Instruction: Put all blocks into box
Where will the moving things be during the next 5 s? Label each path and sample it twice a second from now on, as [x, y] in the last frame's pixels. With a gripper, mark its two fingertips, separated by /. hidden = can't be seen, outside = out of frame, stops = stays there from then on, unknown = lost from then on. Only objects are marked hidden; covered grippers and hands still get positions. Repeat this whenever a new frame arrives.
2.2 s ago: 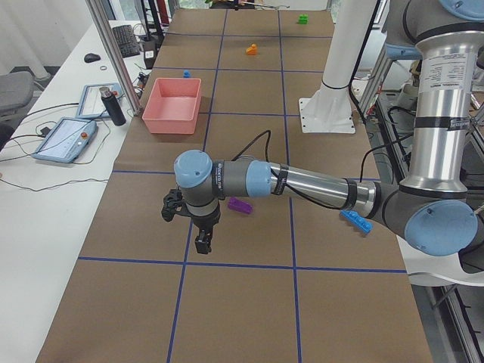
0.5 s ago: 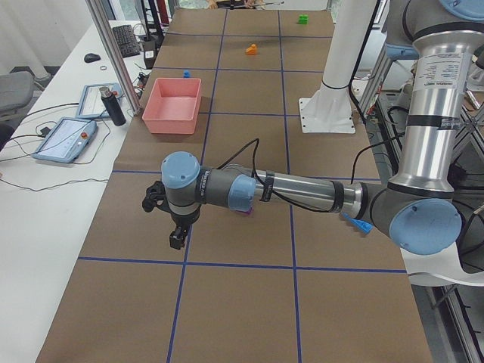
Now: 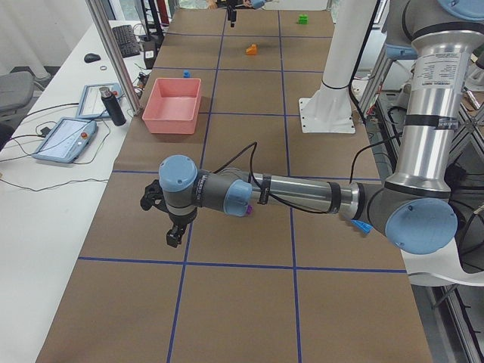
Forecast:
orange block: [251, 50] [251, 50] [251, 50] [249, 51] [237, 53] [210, 56] [183, 60] [177, 76] [177, 88] [178, 97] [178, 98]
robot's left gripper: [178, 242]/[192, 218] [178, 240]/[192, 216] [179, 240]/[193, 216] [179, 239]/[193, 216] [179, 240]/[193, 216] [179, 239]/[194, 216] [181, 238]/[195, 215] [182, 238]/[196, 215] [182, 230]/[197, 208] [189, 216]/[203, 196] [209, 210]/[219, 192]
robot's right gripper: [231, 24]/[229, 17] [241, 45]/[240, 39] [249, 52]/[249, 45] [252, 53]/[252, 49] [245, 51]/[244, 48] [216, 49]/[216, 47] [186, 61]/[187, 58] [175, 78]/[176, 75] [176, 87]/[179, 78] [174, 79]/[178, 70] [185, 57]/[187, 48]

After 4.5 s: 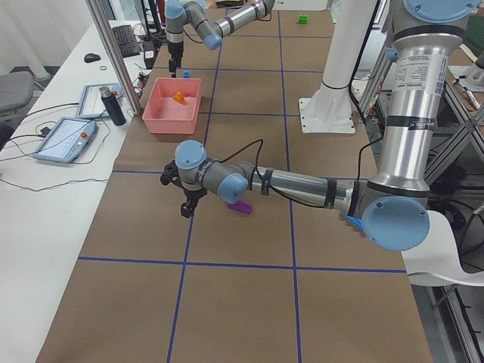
purple block: [240, 206] [240, 206] [240, 206] [240, 206] [238, 203] [230, 189] [213, 163] [187, 127] [162, 93] [171, 107] [177, 116]
robot's left gripper: [190, 215]/[203, 195] [210, 210]/[220, 192] [226, 208]/[237, 192] [230, 212]/[241, 197] [234, 208]/[238, 202] [227, 193]/[231, 187] [206, 146]/[207, 140] [181, 100]/[180, 93] [163, 95]/[161, 90] [171, 100]/[168, 88] [171, 100]/[169, 86]
robot's right gripper: [174, 78]/[178, 69] [185, 56]/[188, 47] [198, 40]/[199, 33] [202, 40]/[202, 32] [203, 41]/[203, 33] [200, 46]/[201, 39] [198, 51]/[198, 43] [187, 54]/[189, 46] [183, 64]/[185, 55] [185, 72]/[187, 63] [187, 76]/[189, 68]

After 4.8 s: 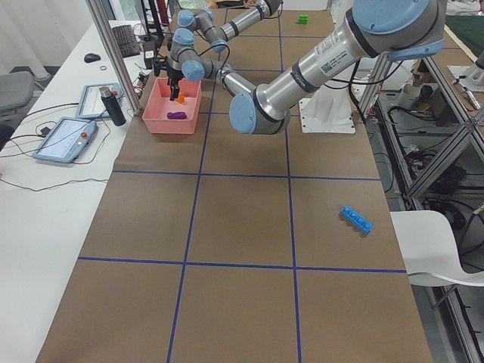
small blue block: hidden hidden hidden [165, 53] [165, 66] [176, 86] [189, 102] stops
robot's left gripper: [171, 100]/[169, 86] [172, 100]/[169, 86] [172, 101]/[170, 87] [176, 106]/[176, 91] [179, 129]/[183, 114] [179, 151]/[186, 135] [208, 171]/[214, 154] [246, 178]/[252, 160] [289, 193]/[297, 177] [316, 206]/[327, 191] [338, 212]/[349, 198]
robot's right gripper: [186, 75]/[188, 65] [188, 79]/[189, 71] [187, 77]/[188, 73] [172, 59]/[174, 55] [165, 63]/[167, 60] [173, 85]/[177, 80] [183, 85]/[189, 75] [191, 73]/[197, 64] [204, 52]/[207, 42] [216, 39]/[217, 29] [217, 38]/[218, 29]

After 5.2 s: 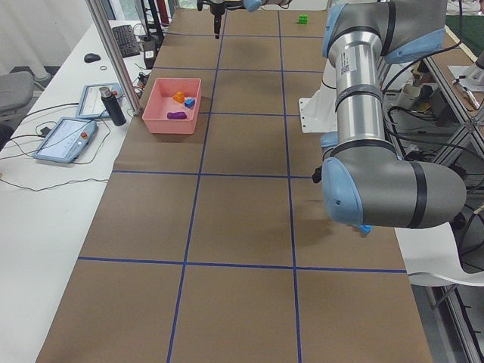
long blue block: [356, 220] [356, 220] [356, 220] hidden hidden hidden [273, 121] [219, 92] [204, 98] [190, 103] [181, 107]
robot's left gripper: [340, 216]/[351, 203] [342, 220]/[354, 207] [344, 219]/[355, 206] [348, 215]/[352, 210] [333, 189]/[337, 183] [295, 146]/[297, 139] [253, 109]/[254, 103] [206, 90]/[206, 84] [172, 83]/[172, 77] [165, 91]/[165, 81] [173, 95]/[176, 81]
robot's right gripper: [217, 39]/[218, 29] [217, 39]/[218, 29] [216, 40]/[217, 30] [216, 40]/[217, 30] [216, 40]/[217, 30] [214, 36]/[214, 26] [215, 31]/[214, 22] [222, 27]/[220, 18] [234, 20]/[231, 12] [247, 15]/[245, 7] [267, 9]/[266, 2]

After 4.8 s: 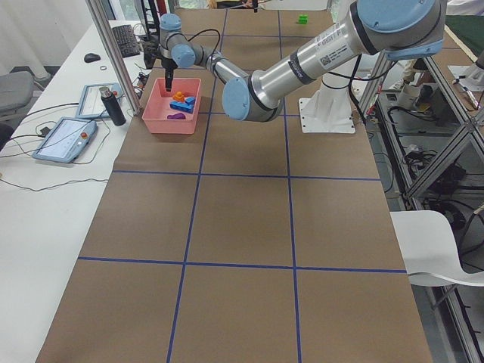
green block: [302, 20] [302, 20] [302, 20] [302, 20] [302, 20] [302, 20] [302, 20] [302, 20] [302, 20] [297, 19] [275, 14]
robot's left gripper: [169, 92]/[171, 78] [179, 105]/[184, 90] [174, 125]/[182, 110] [172, 132]/[182, 116] [172, 130]/[183, 114] [176, 125]/[186, 110] [177, 124]/[187, 109] [177, 124]/[187, 108] [178, 121]/[188, 105] [181, 120]/[190, 104] [179, 131]/[190, 116]
robot's right gripper: [258, 11]/[256, 4] [282, 8]/[280, 1] [298, 14]/[295, 7] [304, 18]/[303, 11] [305, 18]/[304, 13] [305, 19]/[304, 15] [305, 19]/[304, 15] [306, 19]/[305, 15] [306, 19]/[306, 15] [301, 18]/[300, 16] [282, 17]/[281, 14]

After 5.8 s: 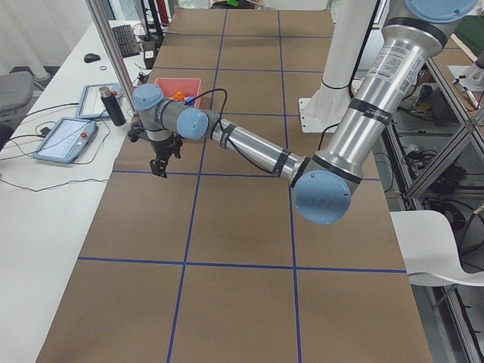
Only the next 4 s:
green block: [233, 2] [213, 22] [194, 42] [184, 60] [174, 78] [167, 92] [166, 99] [164, 106] [164, 107]
robot's left gripper: [165, 176]/[178, 158] [163, 211]/[175, 189] [162, 215]/[174, 193] [163, 215]/[174, 193] [163, 215]/[174, 193] [163, 216]/[174, 193] [163, 217]/[175, 194] [174, 234]/[184, 210] [184, 252]/[194, 228]
robot's right gripper: [238, 1]/outside [217, 13]/[217, 10] [200, 41]/[201, 38] [178, 61]/[180, 58] [172, 81]/[175, 78] [173, 96]/[176, 93] [170, 95]/[177, 87] [165, 75]/[171, 65] [170, 54]/[175, 46]

